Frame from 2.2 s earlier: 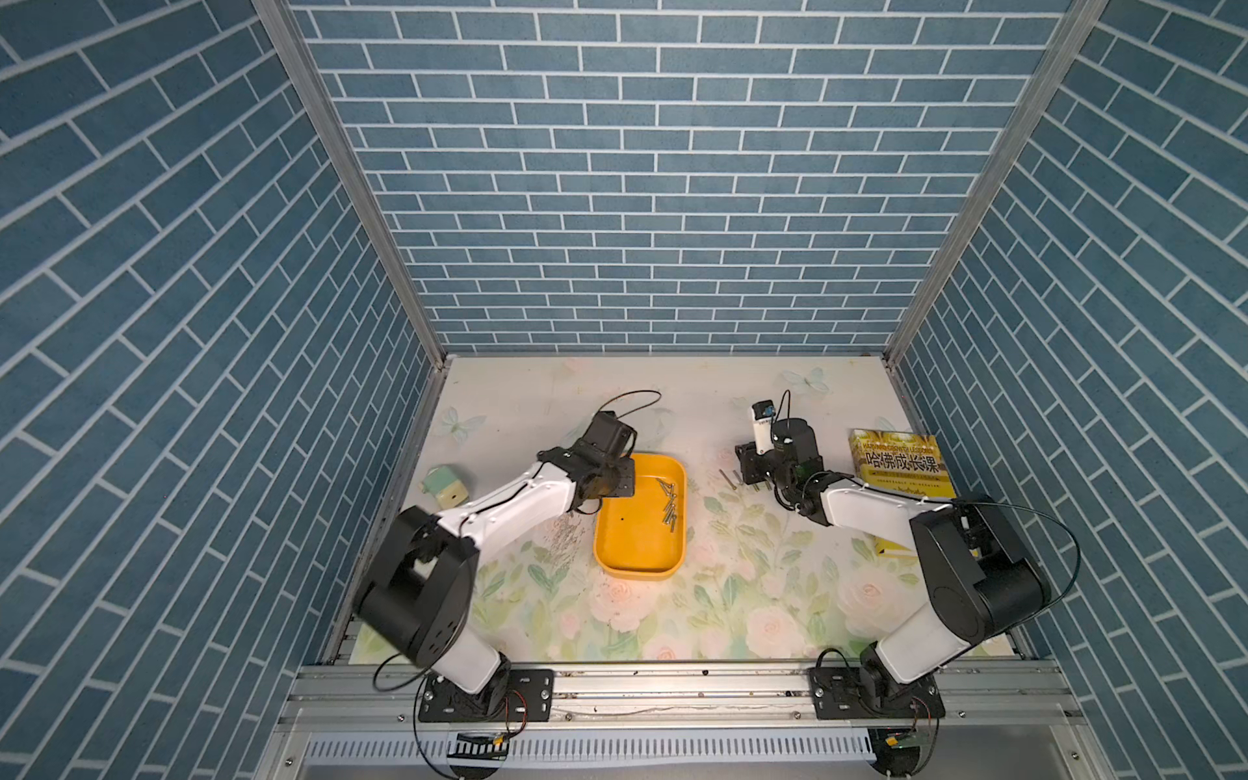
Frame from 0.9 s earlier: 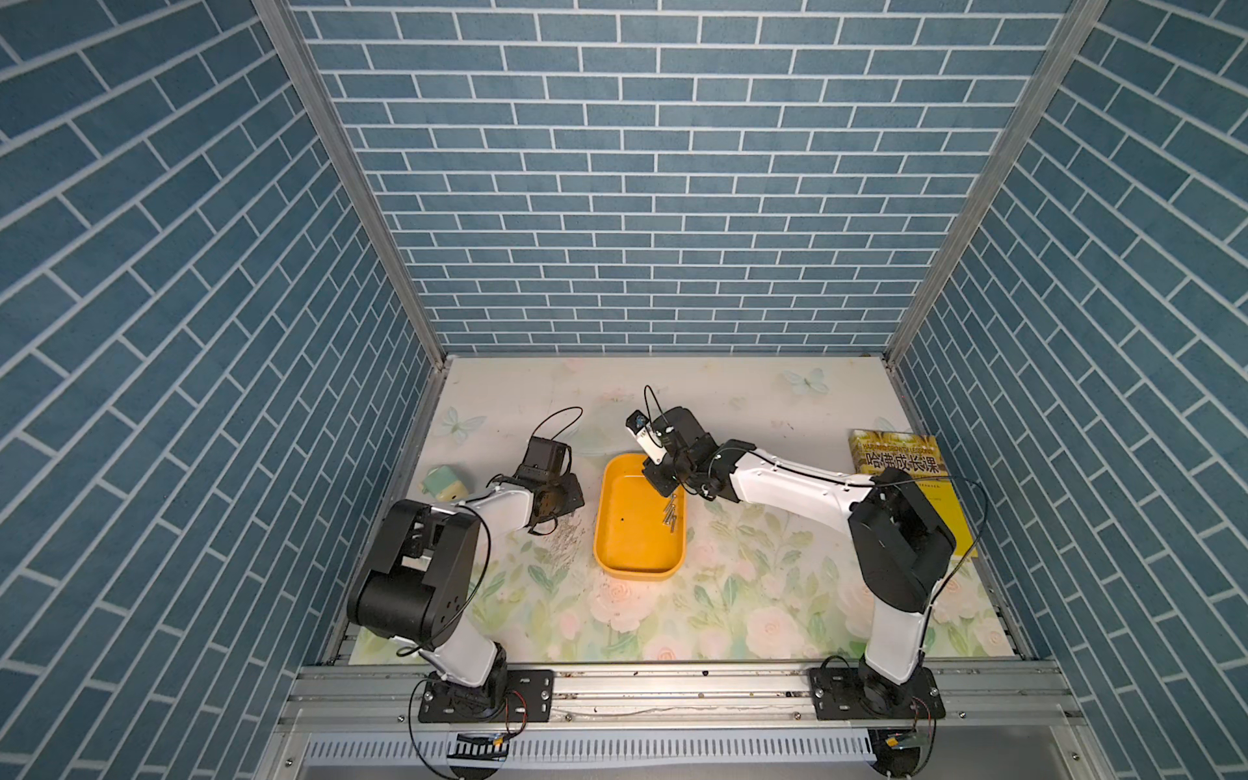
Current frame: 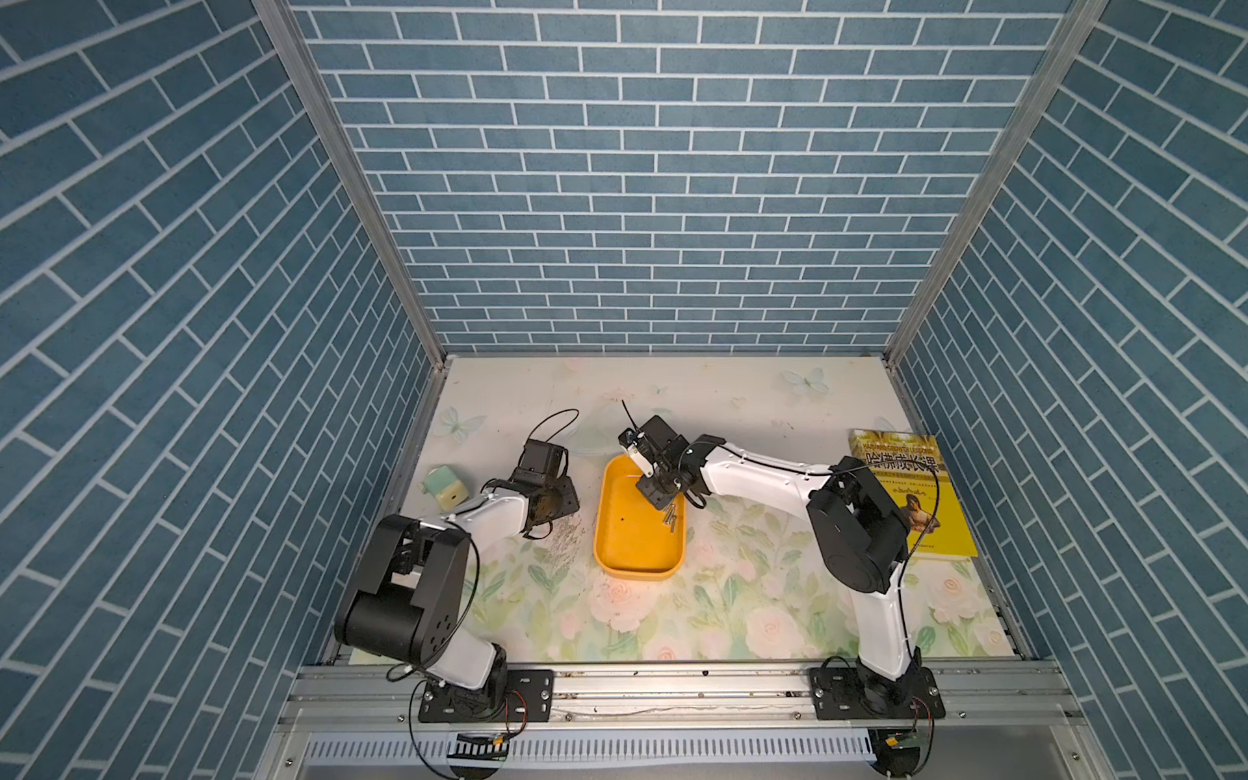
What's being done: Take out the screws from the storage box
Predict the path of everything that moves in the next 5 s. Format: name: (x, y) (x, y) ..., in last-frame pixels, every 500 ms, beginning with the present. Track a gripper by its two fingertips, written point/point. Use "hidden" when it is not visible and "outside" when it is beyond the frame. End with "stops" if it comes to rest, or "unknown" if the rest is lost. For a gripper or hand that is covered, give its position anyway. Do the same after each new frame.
robot's left gripper: (553, 505)/(572, 498) (550, 503)/(573, 495) (550, 505)/(575, 496) (551, 505)/(575, 495) (552, 503)/(577, 494) (553, 503)/(577, 494) (553, 503)/(577, 494) (544, 491)/(574, 480) (553, 478)/(583, 471) (640, 470)/(668, 476) (656, 483)/(683, 491)
robot's right gripper: (650, 488)/(657, 481) (649, 493)/(659, 484) (649, 496)/(661, 486) (653, 495)/(664, 485) (656, 496)/(668, 486) (660, 506)/(673, 496) (673, 502)/(673, 502) (654, 479)/(654, 479) (694, 438)/(695, 438) (752, 454)/(753, 454) (772, 462)/(773, 462)

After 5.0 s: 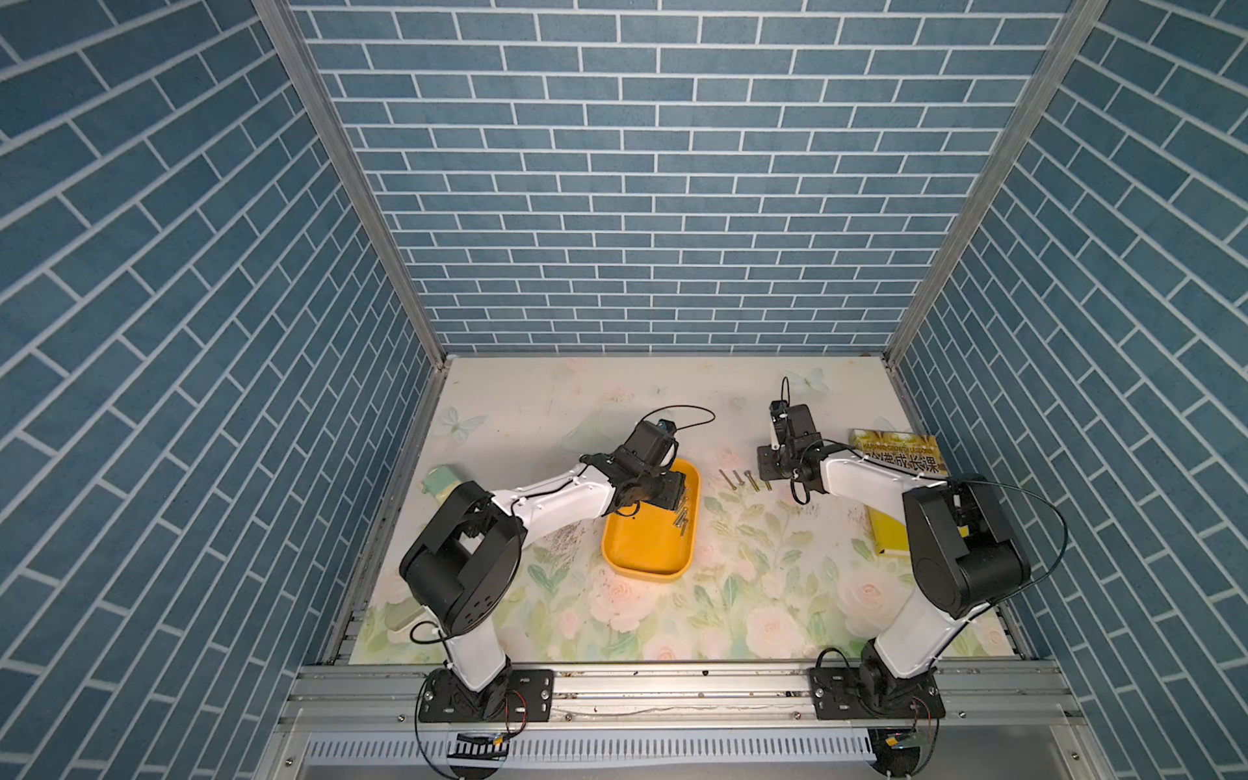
robot's left gripper: (657, 482)/(684, 490) (655, 490)/(680, 500) (656, 496)/(680, 507) (656, 498)/(681, 510) (664, 495)/(680, 504) (675, 500)/(677, 501) (669, 500)/(671, 501) (641, 481)/(643, 481) (583, 461)/(585, 461) (554, 490)/(556, 490) (560, 497)/(561, 496)
robot's right gripper: (772, 459)/(773, 459) (776, 477)/(778, 477) (773, 473)/(782, 473) (772, 473)/(780, 473) (770, 473)/(778, 473) (769, 475)/(778, 475) (771, 467)/(780, 467) (757, 444)/(767, 442) (697, 436)/(709, 427) (655, 467)/(662, 456) (660, 482)/(666, 473)

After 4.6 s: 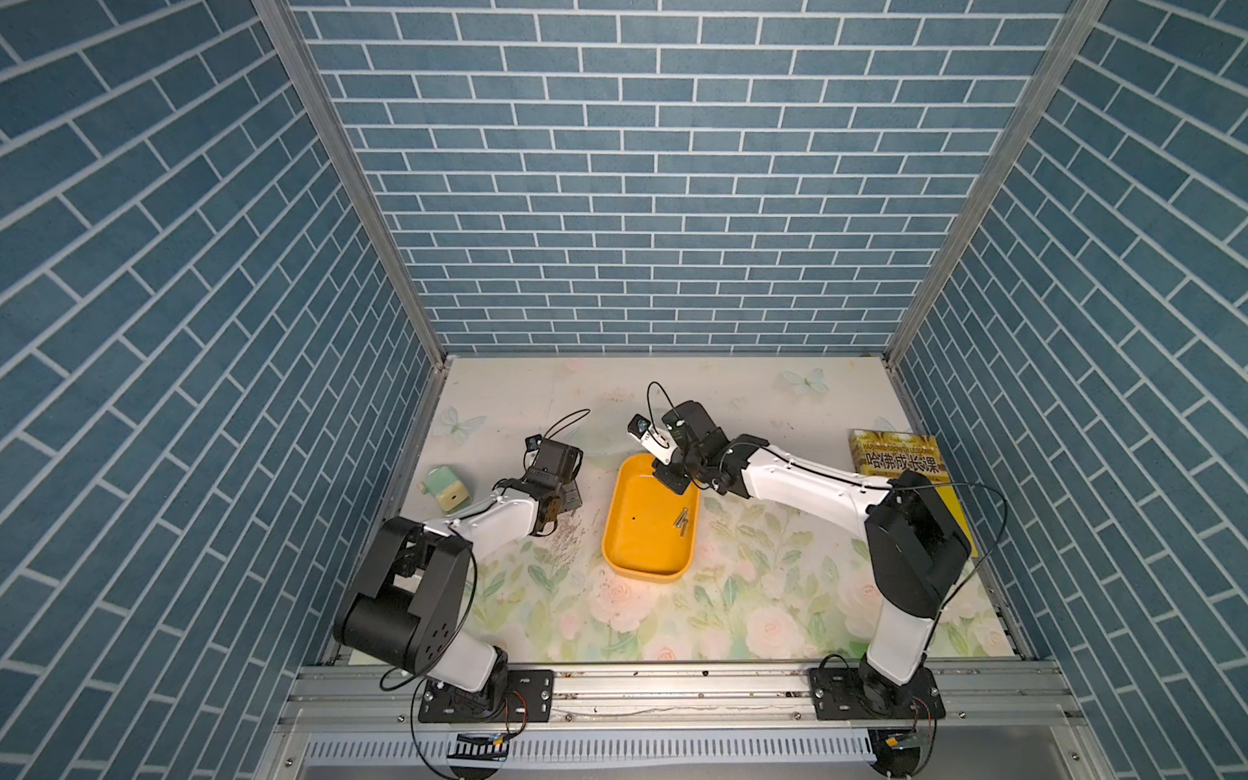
robot's left gripper: (555, 494)/(557, 494) (559, 500)/(564, 499) (557, 504)/(570, 500) (555, 495)/(569, 490) (555, 494)/(569, 489) (555, 492)/(569, 487) (547, 486)/(574, 477) stops
robot's right gripper: (654, 465)/(661, 455) (664, 487)/(670, 478) (668, 490)/(674, 481) (667, 490)/(672, 483) (667, 493)/(672, 487) (673, 494)/(673, 493) (669, 486)/(669, 486) (651, 443)/(651, 443) (667, 475)/(673, 469) (670, 492)/(679, 482) (668, 493)/(679, 482)

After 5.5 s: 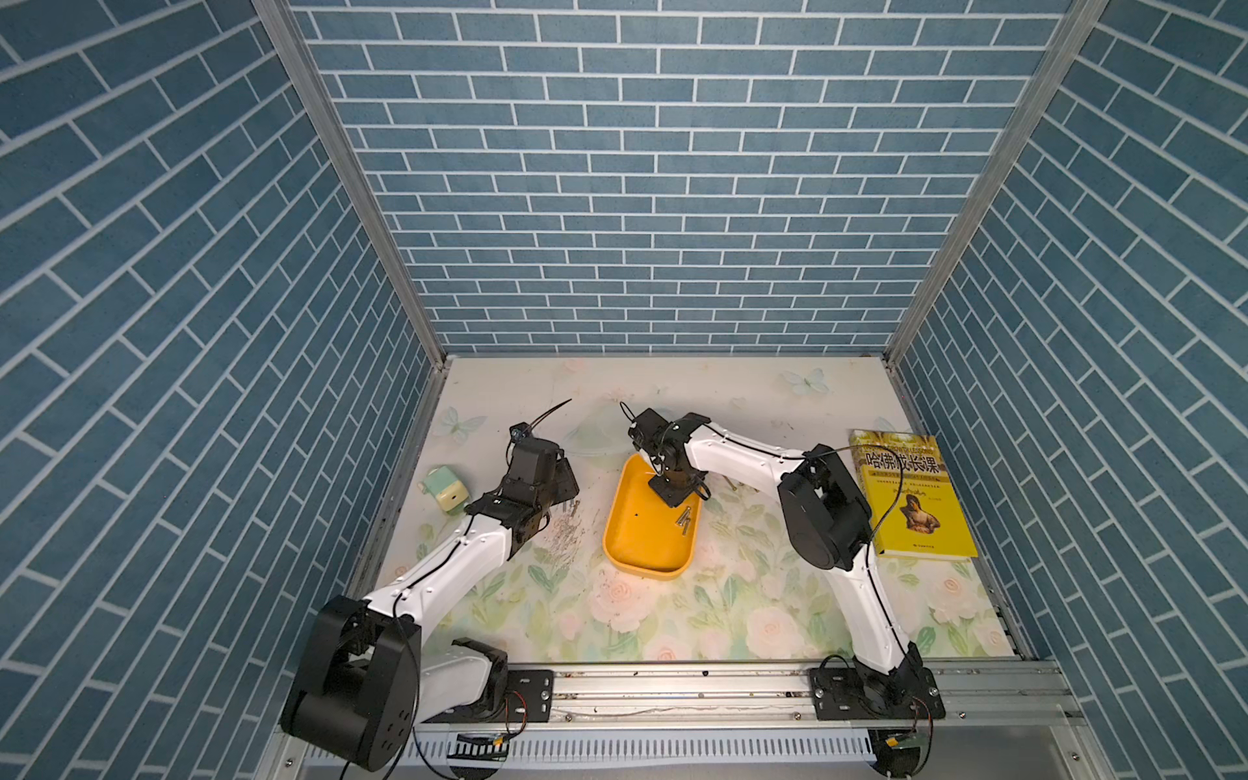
robot's left gripper: (542, 479)/(569, 469) (541, 478)/(569, 468) (541, 478)/(569, 468) (538, 477)/(573, 465) (546, 471)/(579, 461) (579, 465)/(613, 463) (638, 472)/(670, 472) (658, 474)/(689, 470) (660, 476)/(688, 471) (664, 483)/(692, 475) (660, 492)/(687, 484)
robot's right gripper: (673, 498)/(685, 487) (675, 496)/(684, 489) (674, 495)/(674, 495) (669, 492)/(670, 491) (654, 461)/(654, 460) (714, 449)/(715, 449) (758, 481)/(759, 481) (753, 487)/(754, 487) (743, 486)/(743, 486) (737, 487)/(743, 485) (733, 486)/(739, 484)

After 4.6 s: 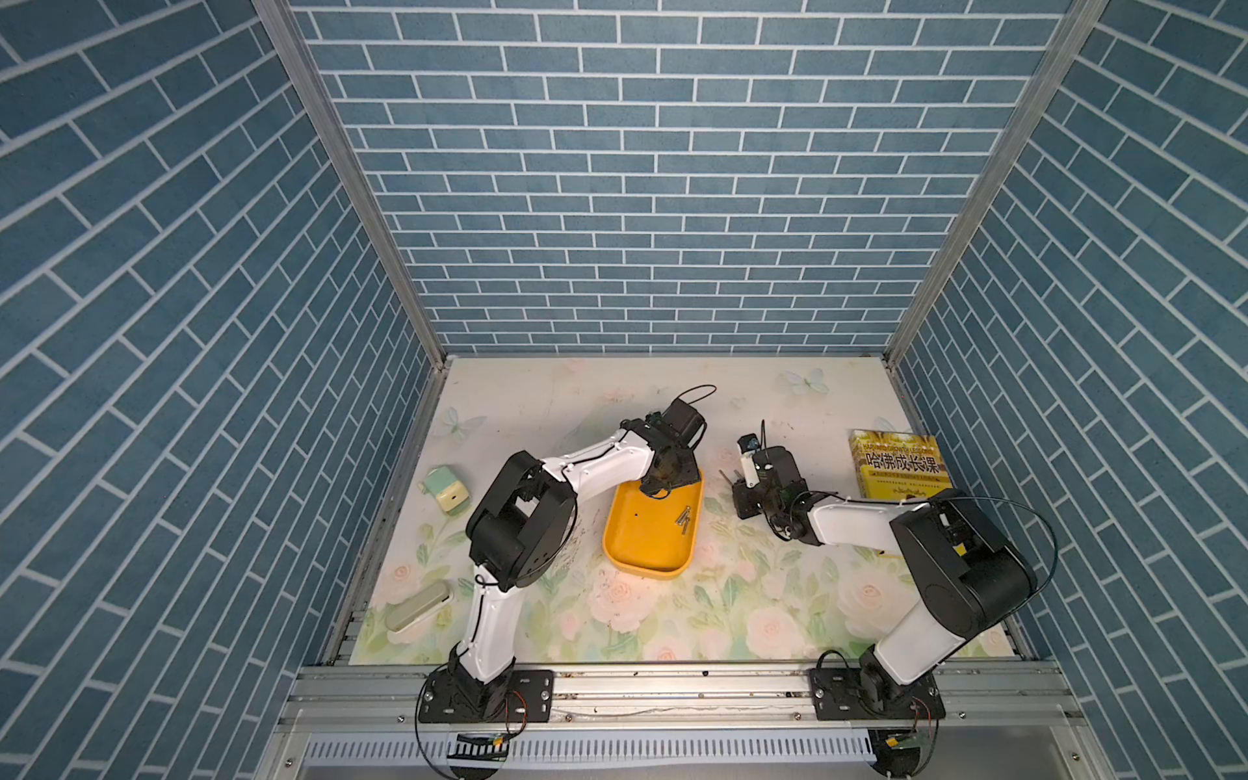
robot's right gripper: (736, 486)/(742, 484) (732, 486)/(738, 484) (729, 487)/(735, 485) (728, 489)/(733, 487) (727, 491)/(732, 490) (724, 495)/(729, 493) (722, 496)/(726, 495) stops

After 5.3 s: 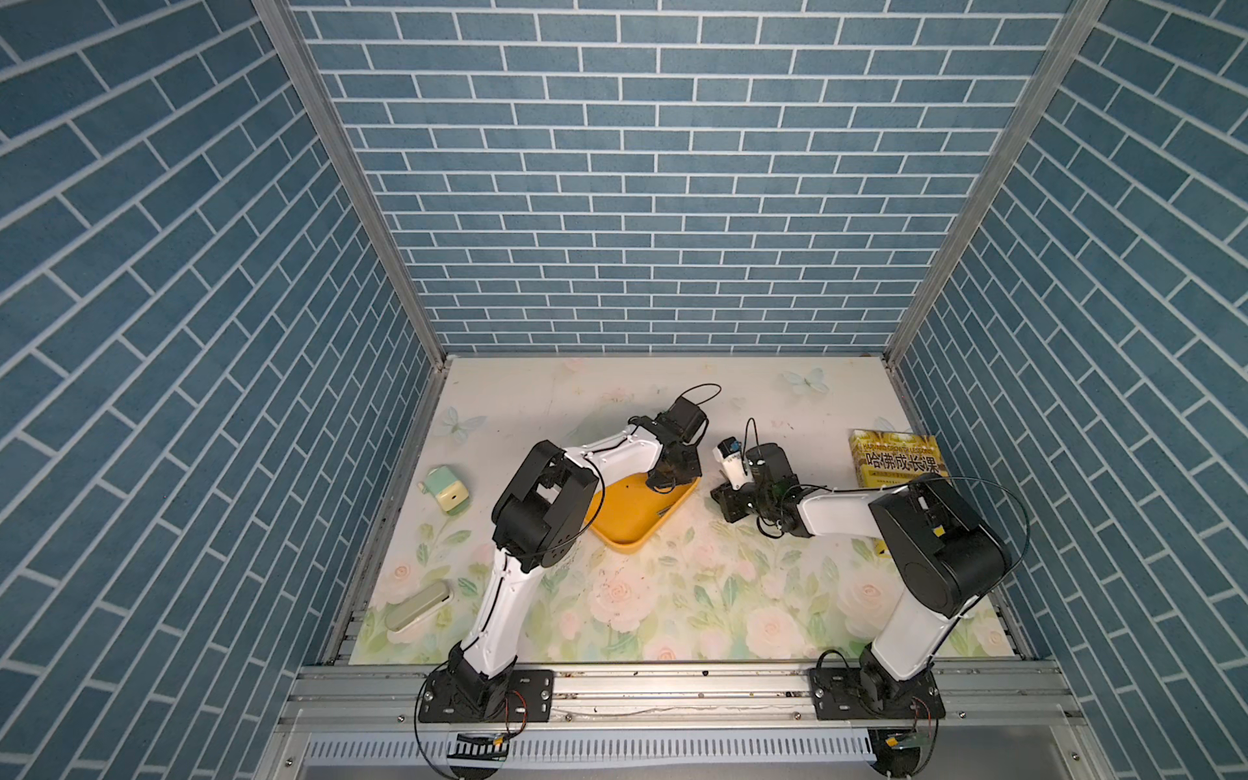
yellow storage box: (643, 495) (636, 482) (636, 480) (636, 480) (634, 479) (626, 479) (615, 484) (638, 493) (655, 508) (667, 515) (667, 515)
metal screw: hidden hidden hidden (638, 460) (637, 460) (629, 459) (604, 463) (618, 486) (647, 469) (663, 474) hidden
metal screw: (665, 509) (645, 495) (622, 474) (622, 474) (622, 473) (617, 472) (598, 480) (614, 511) (667, 522) (684, 528) (684, 528)
robot's left gripper: (680, 480)/(684, 479) (681, 476)/(684, 476) (658, 450)/(658, 450) (610, 437)/(626, 435) (529, 478)/(569, 467) (507, 491)/(558, 472) (497, 497)/(552, 475) (499, 497)/(554, 476) (556, 483)/(604, 475) (646, 464)/(681, 465) (663, 488)/(691, 492)
robot's right gripper: (712, 495)/(716, 493) (712, 495)/(715, 493) (718, 493)/(724, 490) (692, 474)/(701, 470) (665, 475)/(679, 472) (656, 493)/(675, 493) (651, 479)/(662, 481) (672, 475)/(674, 475) (692, 485)/(695, 485) (709, 472)/(729, 469) (737, 400)/(757, 397)

